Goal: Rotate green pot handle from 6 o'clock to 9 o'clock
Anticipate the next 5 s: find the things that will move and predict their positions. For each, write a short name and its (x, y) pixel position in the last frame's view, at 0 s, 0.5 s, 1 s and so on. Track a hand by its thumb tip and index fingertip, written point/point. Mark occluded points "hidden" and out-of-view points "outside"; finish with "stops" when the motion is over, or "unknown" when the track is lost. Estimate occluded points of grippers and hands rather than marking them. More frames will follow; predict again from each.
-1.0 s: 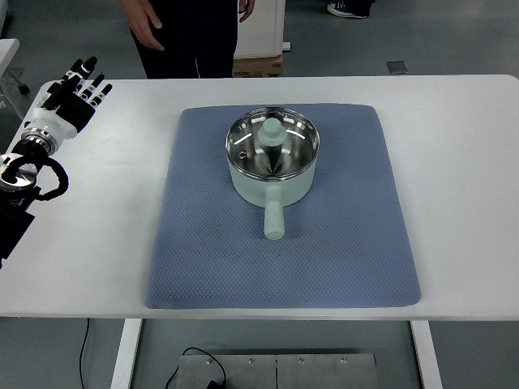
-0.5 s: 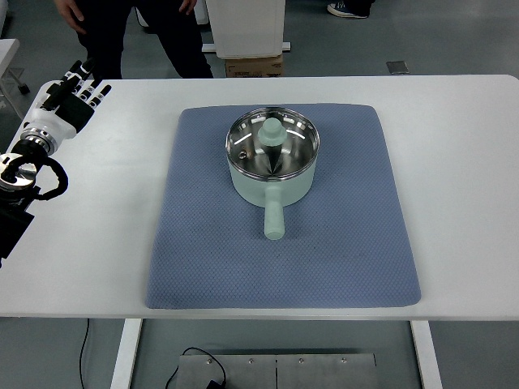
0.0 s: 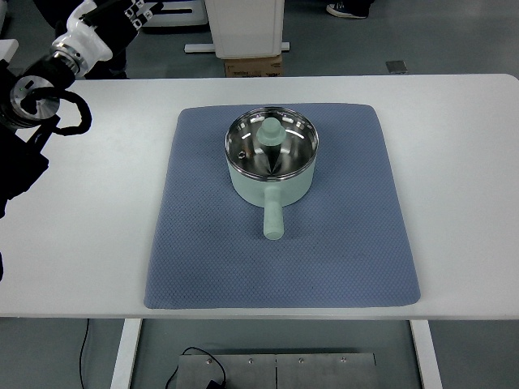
green pot with lid: (272, 164) (272, 164) (272, 164) (272, 164) (272, 164) (272, 164) (271, 163) (269, 163) (267, 161) (264, 160) (263, 158)
robot hand: (160, 6)/(154, 0) (288, 47)/(298, 1) (353, 135)/(380, 70) (325, 220)/(371, 163) (305, 240)/(353, 188) (290, 258)/(339, 209) (269, 266)/(319, 219) (250, 266)/(301, 220) (228, 260)/(279, 214) (205, 249)/(254, 204) (186, 231)/(230, 186)

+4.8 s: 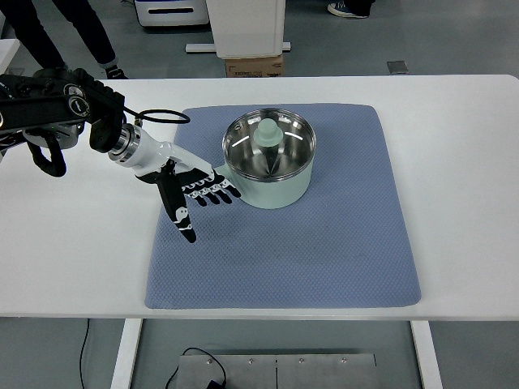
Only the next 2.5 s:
robot hand: (193, 241)/(240, 196) (178, 219)/(218, 174) (166, 207)/(205, 161) (165, 174)/(197, 128) (180, 106)/(198, 61) (192, 51)/(200, 6)

